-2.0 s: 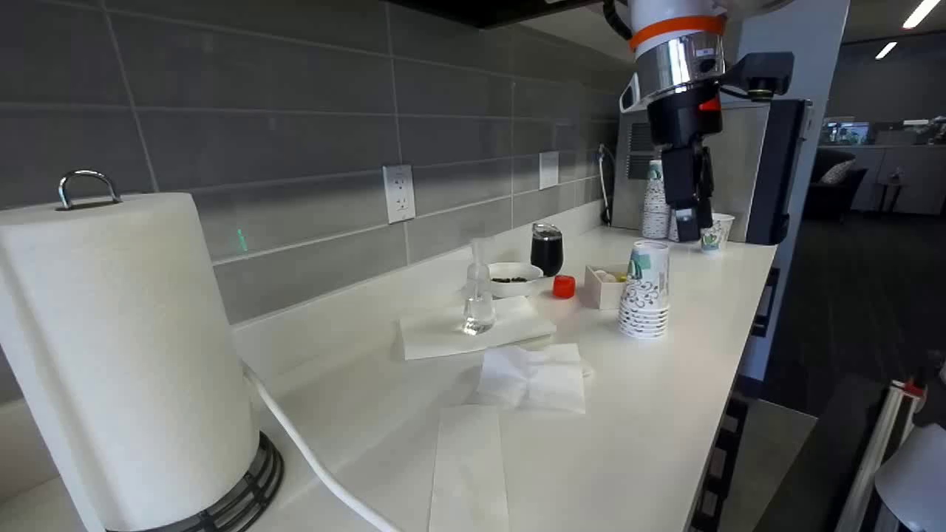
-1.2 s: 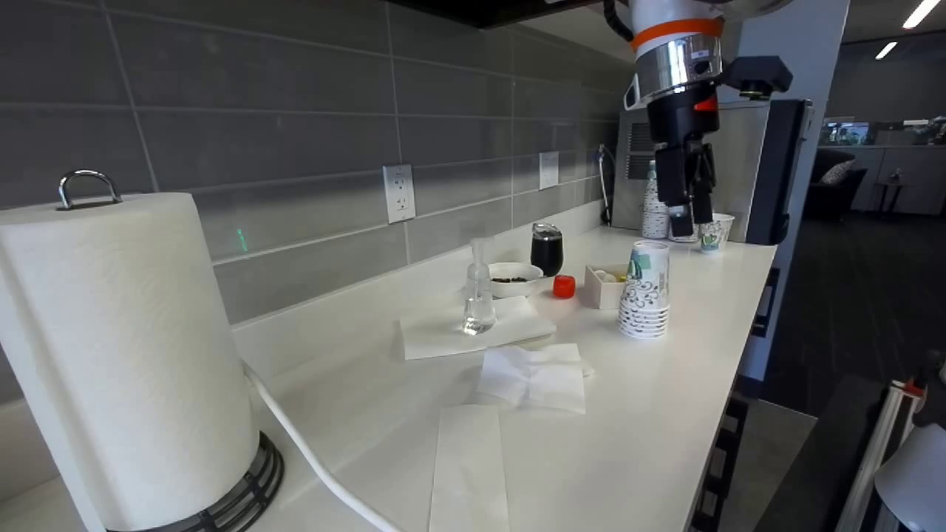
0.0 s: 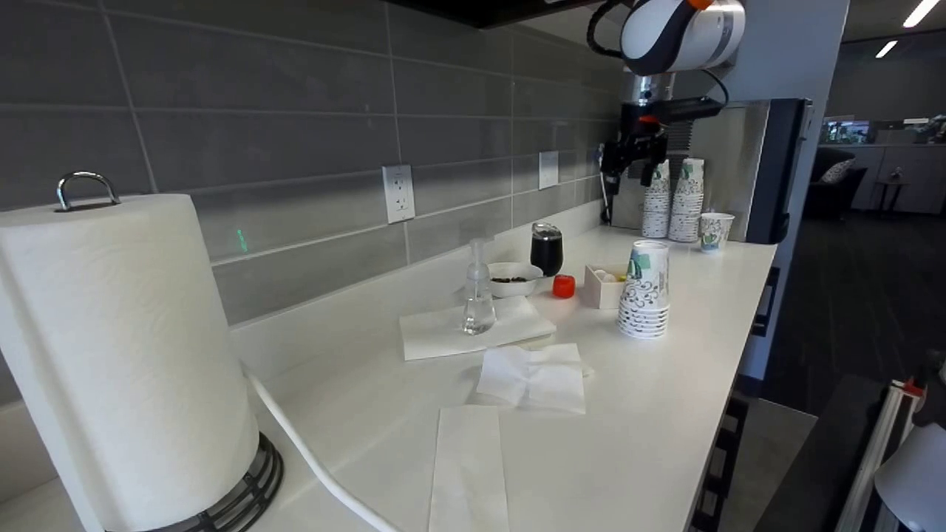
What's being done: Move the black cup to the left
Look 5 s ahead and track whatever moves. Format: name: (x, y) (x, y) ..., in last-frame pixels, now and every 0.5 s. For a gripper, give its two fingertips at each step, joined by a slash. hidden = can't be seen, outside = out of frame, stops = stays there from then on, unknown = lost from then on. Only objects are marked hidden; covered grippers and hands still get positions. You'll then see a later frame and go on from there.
gripper: (645, 186)/(616, 194) (609, 205)/(580, 212) (586, 216)/(558, 222) (569, 227)/(543, 233) (573, 248)/(548, 254) (558, 227)/(533, 233) (546, 212)/(521, 218) (560, 216)/(535, 223) stops

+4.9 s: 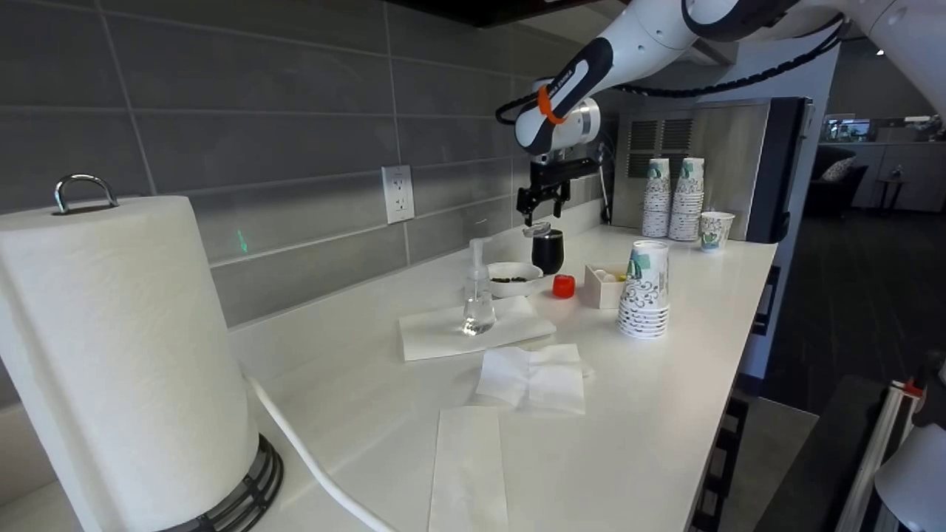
black cup: (547, 251) (547, 251) (547, 251) (547, 251) (547, 251) (547, 251) (547, 251) (550, 251) (553, 250) (558, 248) (566, 242)
clear plastic lid: (537, 229) (537, 229) (537, 228) (537, 227) (537, 227) (537, 226) (522, 248) (527, 266) stops
gripper: (557, 216)/(531, 225) (557, 217)/(531, 227) (552, 219)/(526, 230) (553, 220)/(527, 231) (553, 220)/(526, 232) (553, 221)/(526, 232) (556, 226)/(530, 237) (556, 233)/(537, 240) (559, 232)/(538, 241) (552, 238)/(546, 240) (553, 239)/(551, 239)

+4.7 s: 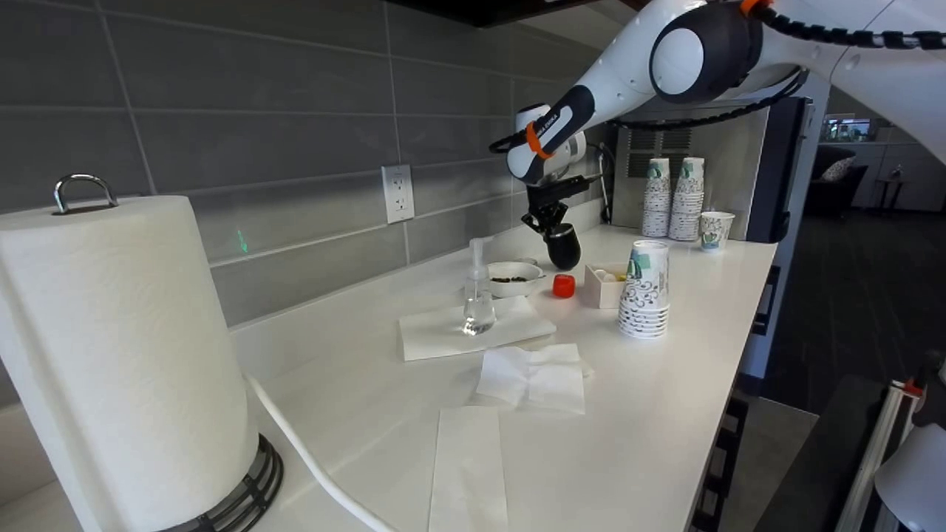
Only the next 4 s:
black cup: (562, 247) (569, 238) (576, 230) (574, 225) (535, 233) (496, 242) (469, 272) (446, 307) (423, 343)
gripper: (551, 240)/(549, 241) (556, 234)/(554, 234) (560, 222)/(558, 223) (568, 213)/(566, 214) (545, 203)/(543, 204) (488, 225)/(486, 226) (439, 261)/(438, 262) (418, 301)/(417, 302) (415, 331)/(414, 333)

